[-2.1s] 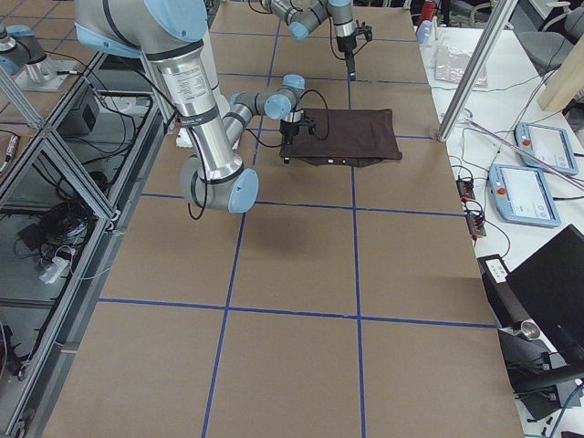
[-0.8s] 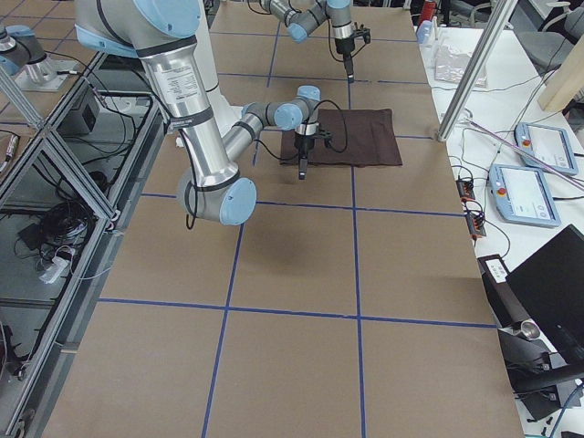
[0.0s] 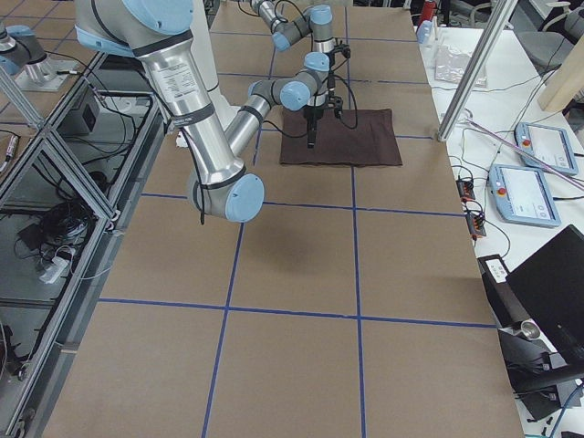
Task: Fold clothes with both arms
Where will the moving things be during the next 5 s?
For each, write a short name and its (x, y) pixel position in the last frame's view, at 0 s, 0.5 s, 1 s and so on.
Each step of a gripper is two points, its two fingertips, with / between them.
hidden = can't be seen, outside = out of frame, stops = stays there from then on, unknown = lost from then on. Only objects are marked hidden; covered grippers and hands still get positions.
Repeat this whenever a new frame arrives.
robot's left gripper: (323, 90)/(328, 98) (287, 100)/(294, 108) (279, 107)/(286, 115) (283, 107)/(290, 115) (284, 110)/(288, 114) (286, 111)/(287, 111) (288, 110)/(288, 110) (288, 110)/(288, 110) (290, 108)/(291, 109) stops
robot's right gripper: (310, 129)/(310, 145) (308, 116)/(307, 134) (308, 115)/(307, 133) (308, 115)/(307, 133) (308, 115)/(307, 133) (308, 116)/(307, 133) (304, 119)/(296, 135) (295, 133)/(284, 147) (295, 145)/(284, 158) (294, 152)/(283, 165) (294, 153)/(283, 165)

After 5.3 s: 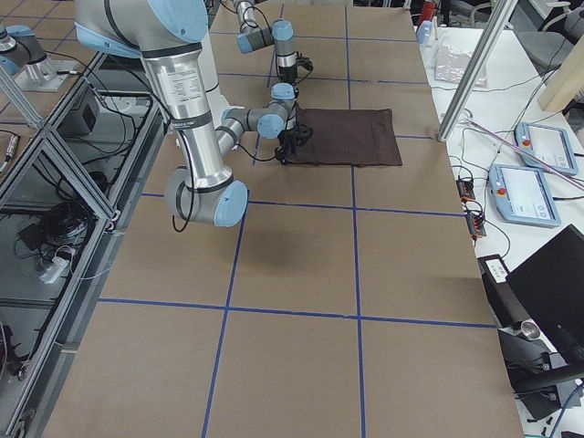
robot's right gripper: (294, 154)/(285, 164) (293, 155)/(292, 157) (296, 150)/(296, 150) (297, 148)/(297, 149) (300, 140)/(292, 151) (301, 140)/(290, 153) (298, 142)/(287, 155) (296, 143)/(285, 156) (296, 145)/(285, 157) stops

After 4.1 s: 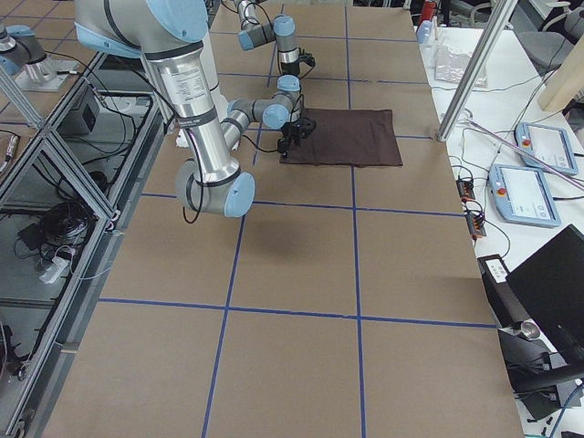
dark brown T-shirt: (340, 138) (340, 138) (340, 138) (341, 137) (342, 137) (340, 137) (335, 137) (332, 137) (344, 137) (350, 139) (352, 141)
robot's left gripper: (296, 103)/(296, 103) (296, 103)/(296, 103) (297, 102)/(297, 102) (298, 102)/(298, 102) (298, 102)/(298, 102) (296, 99)/(297, 99) (281, 92)/(281, 92) (290, 87)/(290, 88) (344, 94)/(344, 94) (374, 97)/(377, 99) (373, 90)/(382, 96)
robot's right gripper: (296, 145)/(285, 157) (295, 148)/(286, 158) (294, 149)/(287, 156) (293, 148)/(289, 153) (293, 146)/(293, 147) (291, 144)/(290, 144) (275, 133)/(274, 134) (295, 132)/(295, 132) (339, 138)/(338, 138) (372, 151)/(370, 156) (384, 140)/(377, 156)

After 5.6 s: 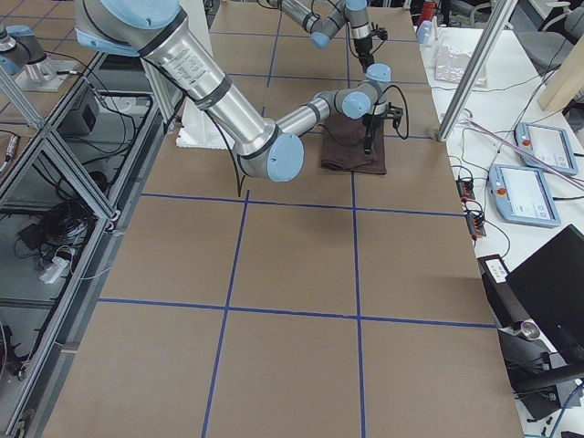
robot's left gripper: (366, 73)/(372, 78) (368, 65)/(373, 70) (367, 61)/(373, 66) (368, 60)/(373, 64) (368, 60)/(374, 64) (368, 60)/(374, 64) (368, 59)/(373, 63) (368, 58)/(373, 63) (368, 58)/(373, 62) stops
robot's right gripper: (369, 140)/(366, 154) (365, 146)/(364, 159) (368, 154)/(369, 167) (371, 147)/(372, 160) (373, 151)/(374, 164) (377, 152)/(378, 165) (367, 143)/(368, 157) (363, 149)/(364, 162) (366, 157)/(368, 170) (374, 166)/(377, 179) (384, 157)/(388, 172)

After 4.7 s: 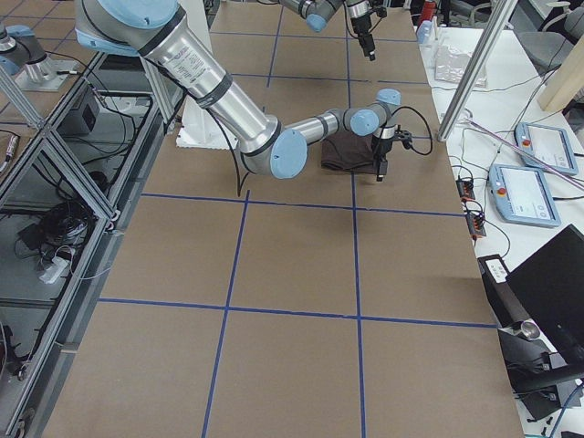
robot's left gripper: (367, 57)/(372, 61) (361, 51)/(364, 56) (356, 21)/(353, 27) (358, 4)/(355, 12) outside outside outside outside stops
robot's right gripper: (377, 169)/(380, 181) (390, 151)/(394, 167) (407, 184)/(415, 205) (396, 234)/(403, 262) (355, 249)/(360, 280) (330, 257)/(332, 290) (314, 267)/(313, 300) (304, 273)/(301, 306) (313, 266)/(312, 299) (323, 257)/(321, 289) (323, 256)/(320, 288)

